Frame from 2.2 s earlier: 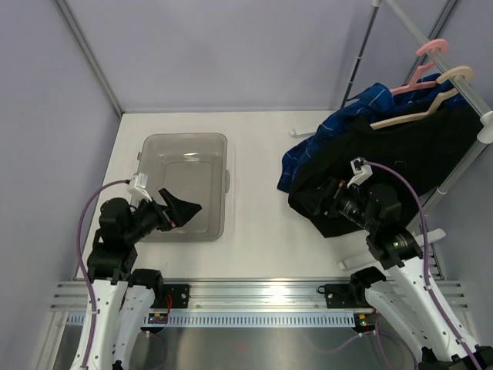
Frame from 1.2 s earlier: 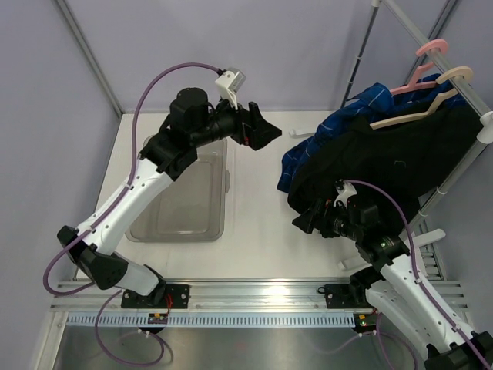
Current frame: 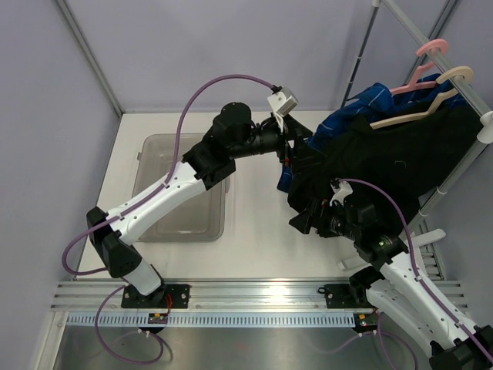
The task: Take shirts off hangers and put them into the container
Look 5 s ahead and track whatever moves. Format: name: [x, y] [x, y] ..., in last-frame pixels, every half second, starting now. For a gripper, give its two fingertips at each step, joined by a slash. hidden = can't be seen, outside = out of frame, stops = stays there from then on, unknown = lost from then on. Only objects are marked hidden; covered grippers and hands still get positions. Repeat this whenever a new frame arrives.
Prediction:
black shirt: [381, 166] [381, 166] [381, 166] [381, 166] [381, 166] [382, 167] [387, 167] [389, 166] [367, 179] [311, 203] [274, 226]
beige hanger: [420, 122] [420, 122] [420, 122] [420, 122] [420, 122] [422, 124] [431, 126] [435, 122] [396, 142] [324, 170] [282, 194]
robot's left gripper: [311, 133]/[326, 155] [308, 143]/[325, 160] [321, 133]/[338, 154] [318, 125]/[337, 152] [348, 123]/[362, 152] [359, 143]/[362, 149] [370, 139]/[370, 140] [376, 130]/[376, 131] [353, 147]/[353, 148] [279, 182]/[280, 183] [211, 222]/[212, 223]
robot's right gripper: [291, 222]/[310, 223] [292, 219]/[311, 220] [292, 220]/[311, 220] [293, 220]/[312, 220] [293, 221]/[312, 221] [295, 223]/[314, 223] [295, 223]/[314, 223] [295, 222]/[314, 223] [297, 221]/[316, 221] [303, 222]/[317, 210] [298, 217]/[310, 202]

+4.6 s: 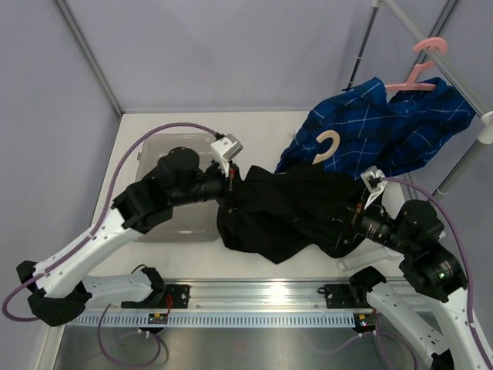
black shirt: [291, 210] [268, 232] [257, 242] [254, 247] [254, 248] [260, 245] [257, 239] [249, 233] [262, 221] [276, 225] [288, 256]
beige hanger: [301, 177] [274, 200] [260, 214] [258, 219] [260, 221] [266, 215] [269, 203] [268, 196] [278, 166] [283, 148] [288, 217]
blue plaid shirt: [374, 131] [373, 133] [372, 133] [372, 134] [368, 136] [368, 136] [368, 136] [368, 136] [368, 136] [368, 136] [364, 139]
robot's left gripper: [258, 193]/[259, 194] [207, 228]/[207, 229] [201, 240]/[202, 241] [201, 245]/[201, 246] [202, 246]/[202, 249] [202, 242]/[207, 256] [190, 237]/[190, 237] [178, 220]/[178, 220] [210, 215]/[210, 215] [227, 223]/[231, 226] [214, 196]/[223, 208]
robot's right gripper: [305, 224]/[319, 210] [294, 213]/[305, 197] [279, 198]/[284, 178] [275, 193]/[275, 180] [277, 194]/[277, 193] [284, 179]/[284, 178] [292, 170]/[292, 169] [314, 169]/[314, 169] [326, 143]/[327, 142] [329, 122]/[330, 121] [321, 193]/[322, 192]

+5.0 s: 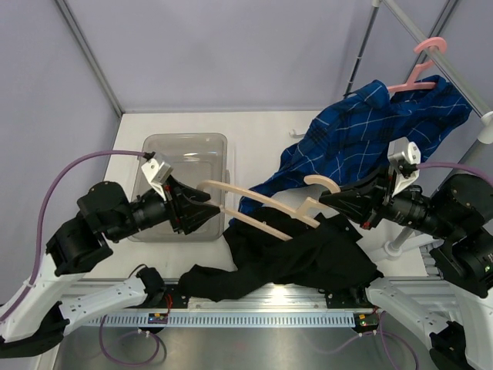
black shirt: [289, 259] [291, 261] [290, 263] [287, 261] [282, 243] [279, 232] stops
beige hanger: [289, 224] [289, 230] [289, 237] [285, 232] [266, 194] [236, 187] [179, 193] [239, 179] [305, 163] [375, 159] [406, 157]
robot's left gripper: [212, 196]/[221, 208] [193, 205]/[203, 216] [201, 215]/[209, 230] [207, 236]/[207, 237] [195, 215]/[195, 216] [162, 220]/[163, 221] [114, 242]/[114, 242] [152, 222]/[152, 223] [227, 180]/[227, 181] [308, 170]/[308, 171] [346, 158]/[346, 158]
robot's right gripper: [321, 194]/[322, 193] [320, 205]/[320, 204] [320, 213]/[320, 212] [321, 222]/[324, 206] [322, 209]/[342, 192] [313, 195]/[336, 192] [309, 194]/[333, 192] [309, 206]/[311, 206] [292, 229]/[292, 229] [289, 227]/[289, 227] [289, 227]/[289, 227]

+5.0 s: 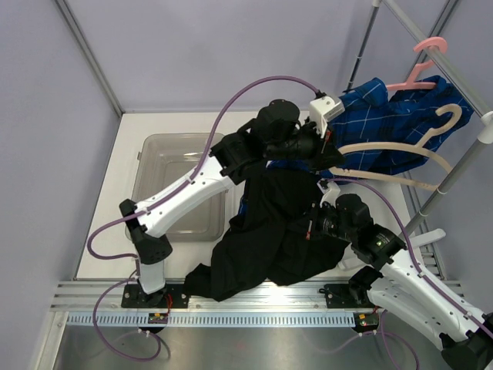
black shirt: [278, 233] [278, 233] [278, 233] [278, 233] [278, 233] [278, 233] [275, 231] [272, 229] [256, 221] [157, 170] [109, 133]
beige hanger: [404, 158] [443, 143] [442, 124] [420, 125] [418, 124] [423, 122] [418, 122] [412, 121] [407, 121] [409, 121] [411, 121]
robot's left gripper: [343, 159]/[344, 160] [369, 146]/[369, 146] [370, 131]/[370, 131] [351, 127]/[351, 128] [325, 136]/[329, 140] [240, 132]/[269, 148] [217, 203]/[242, 213] [237, 207]/[251, 212] [236, 149]/[236, 149] outside outside
robot's right gripper: [289, 227]/[289, 227] [285, 230]/[285, 230] [283, 232]/[283, 232] [281, 232]/[281, 232] [282, 231]/[282, 231] [276, 230]/[295, 227] [290, 228]/[308, 224] [306, 226]/[323, 220] [303, 227]/[321, 221] [284, 220]/[303, 214] [277, 220]/[296, 213]

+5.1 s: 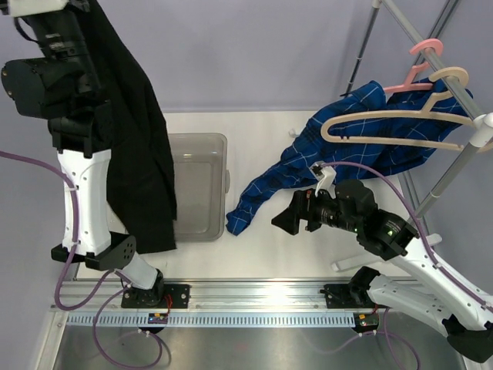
black shirt: [127, 131] [123, 89] [154, 132] [183, 172] [188, 183] stops
robot's left gripper: outside outside [114, 25]/[114, 25] [151, 129]/[151, 129] [159, 193]/[159, 193] [154, 197]/[154, 197] [129, 175]/[147, 168] [212, 135]/[226, 144] [276, 106]/[289, 122] [308, 104]/[317, 121] [334, 97]/[337, 103]
robot's right gripper: [273, 221]/[292, 214] [270, 223]/[289, 216] [276, 222]/[294, 214] [284, 224]/[299, 214] [302, 228]/[312, 216] [307, 231]/[318, 220] [307, 232]/[319, 221] [303, 235]/[315, 225] [305, 236]/[318, 227] [306, 235]/[320, 227] [310, 236]/[324, 229]

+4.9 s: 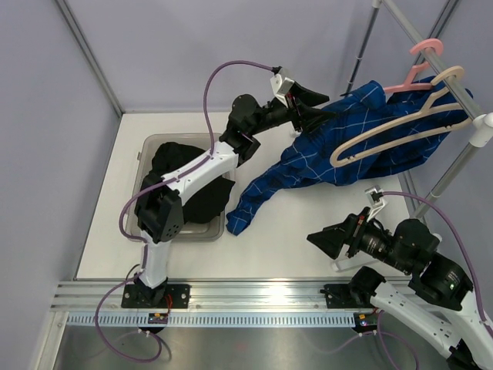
blue plaid shirt: [357, 143] [358, 143] [361, 141] [361, 147] [339, 166] [306, 189] [273, 211] [267, 216] [263, 220] [259, 225] [258, 227]
pink hanger: [401, 93] [402, 93] [411, 91] [409, 101] [373, 132] [323, 170] [273, 207] [265, 219] [260, 225] [253, 229] [251, 231]
robot's left gripper: [328, 98]/[334, 111] [339, 99]/[339, 99] [347, 92]/[347, 92] [356, 86]/[356, 87] [309, 133]/[309, 134] [243, 170]/[244, 170] [208, 220]/[208, 220] [214, 222]/[215, 222] [203, 228]/[203, 228] [193, 234]/[193, 234] [188, 239]/[188, 239]
robot's right gripper: [308, 236]/[323, 229] [312, 234]/[326, 228] [310, 233]/[325, 227] [306, 230]/[321, 225] [305, 229]/[321, 223] [298, 225]/[314, 217] [294, 225]/[308, 215] [272, 219]/[287, 208] [270, 209]/[287, 199] [268, 206]/[284, 198] [267, 205]/[283, 196]

